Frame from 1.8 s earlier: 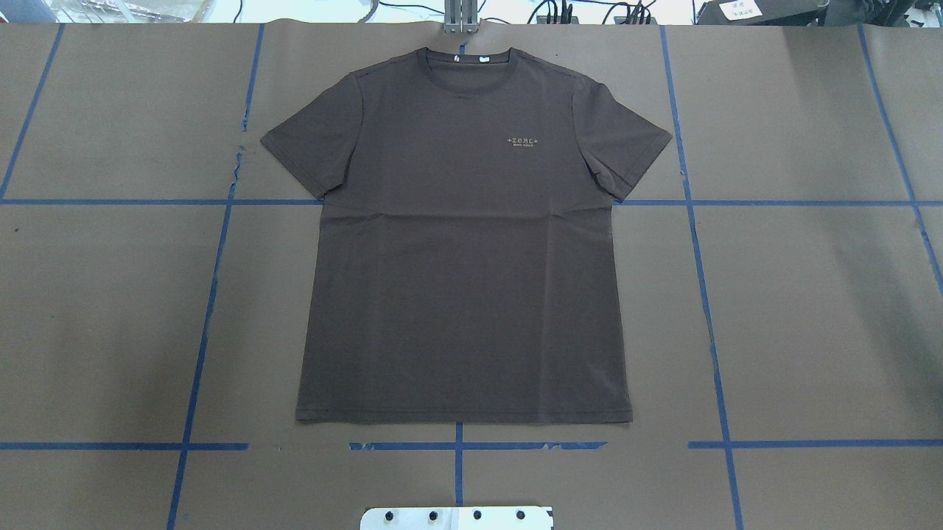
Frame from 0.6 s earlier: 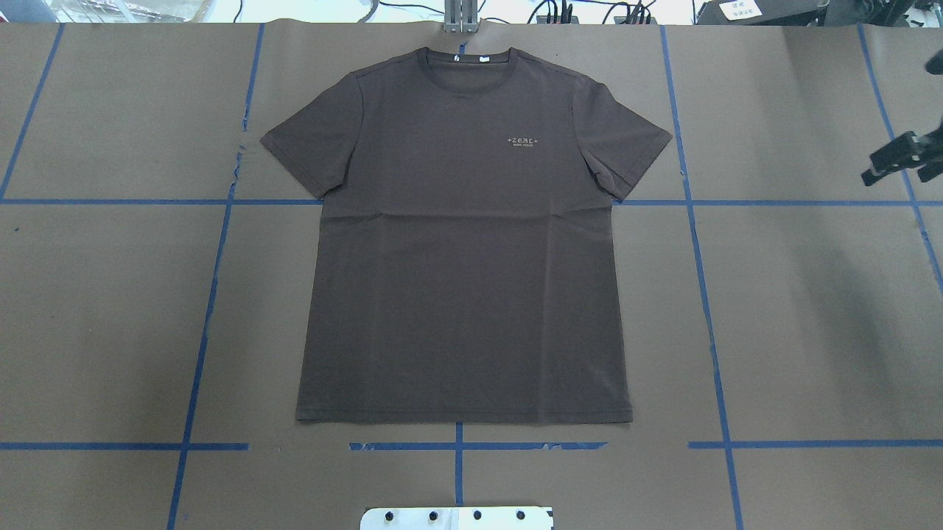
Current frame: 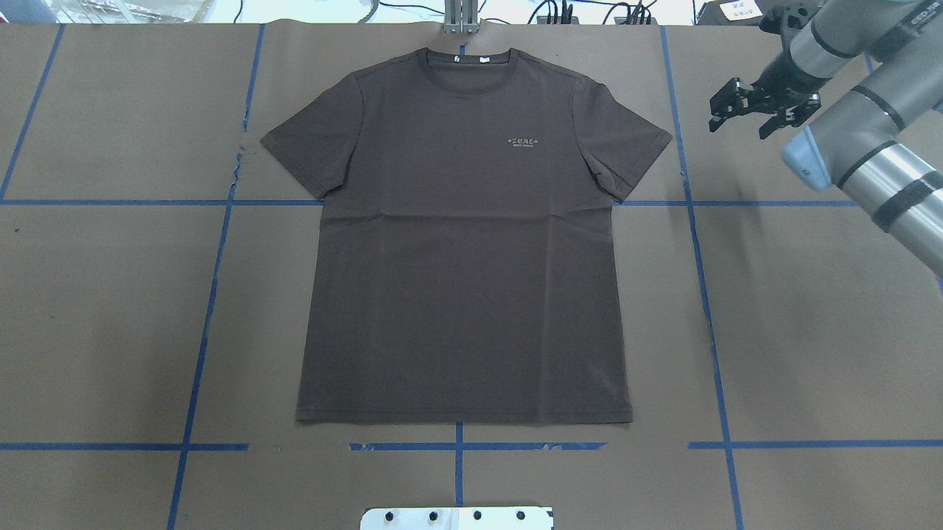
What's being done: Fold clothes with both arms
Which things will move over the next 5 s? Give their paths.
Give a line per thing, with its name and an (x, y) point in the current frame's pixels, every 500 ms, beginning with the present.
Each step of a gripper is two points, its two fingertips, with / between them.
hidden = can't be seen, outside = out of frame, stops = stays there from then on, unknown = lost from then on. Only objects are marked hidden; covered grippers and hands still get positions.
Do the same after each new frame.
robot's left gripper: outside outside outside outside outside outside outside outside outside outside (69, 119)/(123, 121)
robot's right gripper: (712, 129)/(759, 135) (666, 120)/(706, 127) (650, 132)/(684, 137) (647, 134)/(675, 138) (652, 136)/(676, 140) (658, 138)/(671, 140) (641, 124)/(642, 124) (570, 120)/(571, 120) (534, 124)/(535, 124) (516, 113)/(539, 119) (554, 107)/(601, 125)

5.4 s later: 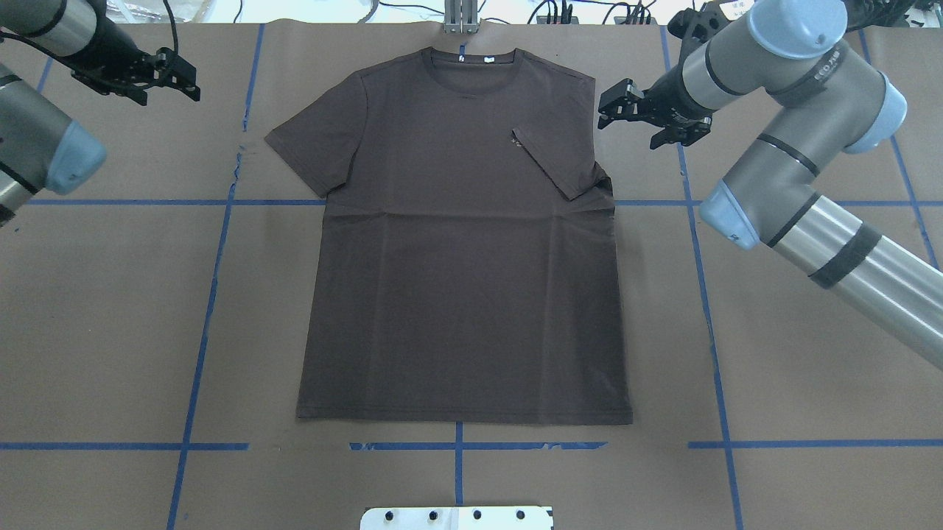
robot's left gripper: (148, 103)/(197, 100) (217, 116)/(261, 112) (250, 130)/(286, 126) (257, 134)/(286, 132) (260, 137)/(286, 135) (263, 139)/(284, 138) (279, 136)/(280, 136) (326, 120)/(327, 120) (358, 130)/(359, 129) (363, 116)/(364, 115) (368, 123)/(389, 115)
robot's right gripper: (599, 125)/(647, 143) (621, 139)/(669, 158) stops

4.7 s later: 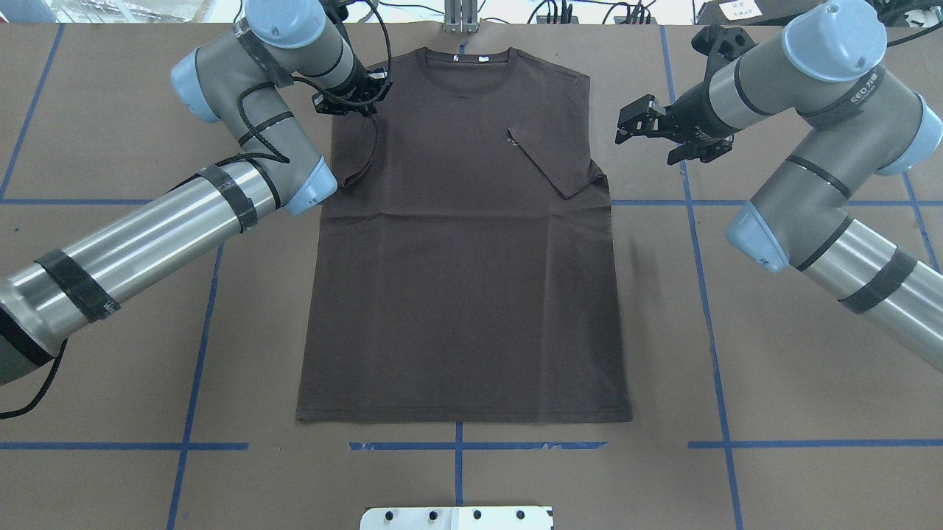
robot's left gripper: (367, 115)/(373, 112) (366, 126)/(397, 114) (339, 191)/(377, 178) (314, 245)/(366, 228) (314, 253)/(365, 235) (315, 254)/(366, 235) (316, 255)/(367, 235) (326, 323)/(380, 300) (291, 417)/(342, 395) (278, 442)/(326, 422) (288, 439)/(331, 422)
robot's right gripper: (618, 140)/(666, 159) (612, 145)/(659, 166) (571, 246)/(620, 275) (583, 372)/(628, 401) (605, 396)/(644, 425) (603, 400)/(640, 427) (618, 409)/(624, 414) (612, 410)/(613, 411) stops

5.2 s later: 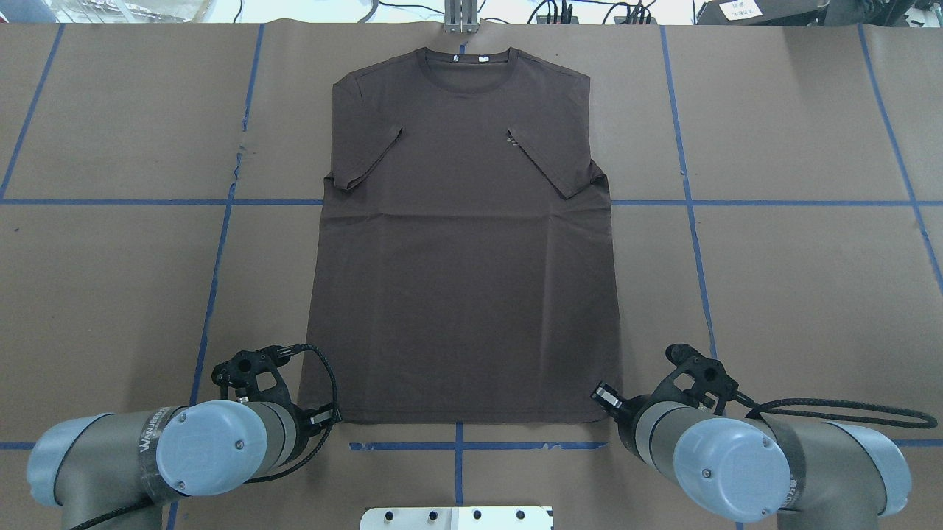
dark brown T-shirt: (464, 241) (464, 241) (464, 241) (464, 241) (464, 241) (466, 239) (468, 236) (470, 233) (467, 209) (465, 197) (464, 194)
robot's left gripper: (287, 435)/(329, 419) (287, 426)/(325, 413) (289, 423)/(321, 412) (305, 414)/(308, 414) (323, 407)/(323, 406) (316, 445)/(316, 444) (311, 459)/(311, 459) (328, 266)/(329, 266) (315, 152)/(316, 152) (324, 115)/(324, 115) (326, 118)/(326, 118)
robot's right gripper: (614, 408)/(615, 409) (614, 408)/(616, 409) (616, 407)/(617, 408) (616, 407)/(617, 408) (616, 405)/(617, 406) (638, 444)/(639, 445) (643, 439)/(644, 440) (612, 289)/(613, 290) (609, 170)/(610, 170) (598, 124)/(599, 125) (591, 119)/(593, 120)

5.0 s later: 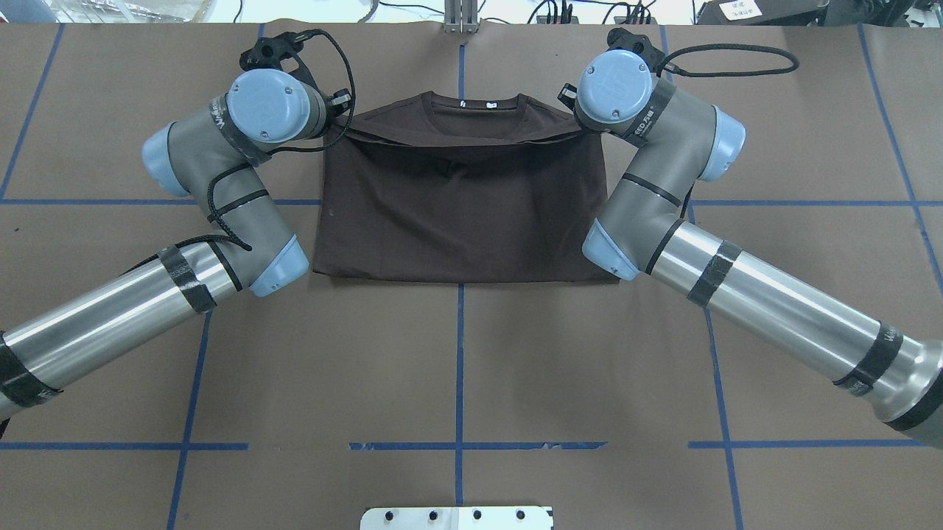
dark brown T-shirt: (464, 194) (464, 194) (464, 194) (464, 194) (464, 194) (464, 194) (466, 197) (480, 220) (542, 345) (544, 358) (544, 358)
robot's left gripper: (325, 118)/(326, 117) (322, 121)/(331, 117) (327, 125)/(342, 116) (328, 124)/(344, 115) (328, 125)/(344, 116) (326, 126)/(341, 118) (325, 127)/(340, 118) (331, 125)/(347, 116) (353, 156)/(371, 146) (345, 223)/(381, 197) (351, 321)/(390, 296)
robot's right gripper: (591, 119)/(593, 120) (574, 105)/(597, 120) (584, 170)/(612, 192) (601, 230)/(632, 257) (595, 247)/(627, 274) (594, 258)/(624, 282) (606, 264)/(611, 268) (617, 304)/(618, 304) (627, 495)/(629, 496) (616, 506)/(650, 519) (608, 325)/(663, 362)

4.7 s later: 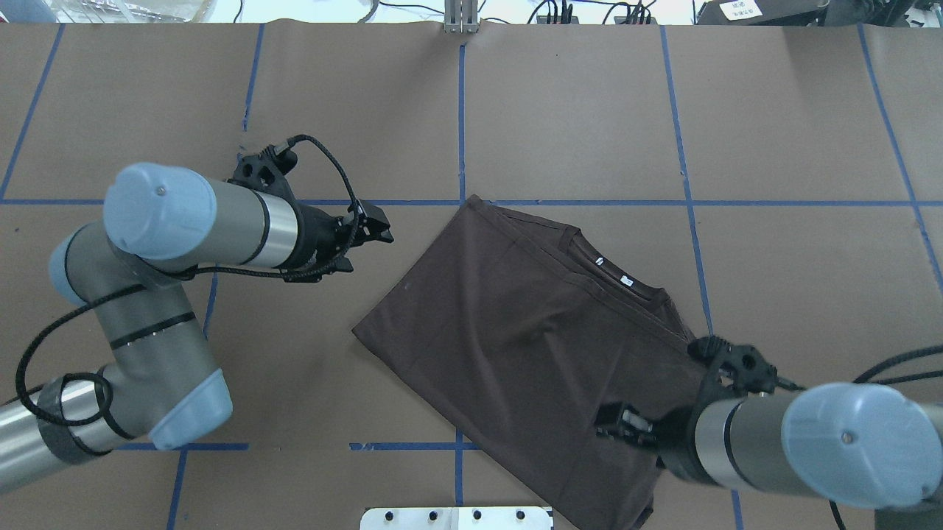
dark brown T-shirt: (544, 358) (544, 358) (543, 357) (543, 355) (519, 341) (465, 287) (436, 250) (429, 240) stops
robot's left gripper: (353, 265)/(390, 238) (346, 338)/(385, 315) (345, 349)/(379, 330) (355, 341)/(368, 334) (342, 299)/(343, 298) (328, 175)/(329, 175) (346, 100)/(347, 100) (333, 122)/(354, 111) (322, 128)/(343, 117) stops
robot's right gripper: (604, 432)/(655, 458) (614, 304)/(668, 341) (617, 299)/(671, 335) (618, 299)/(672, 335) (618, 300)/(672, 336) (600, 296)/(654, 332) (567, 285)/(619, 320) (513, 300)/(563, 333) (479, 313)/(522, 349) (477, 334)/(517, 367) (481, 342)/(518, 372)

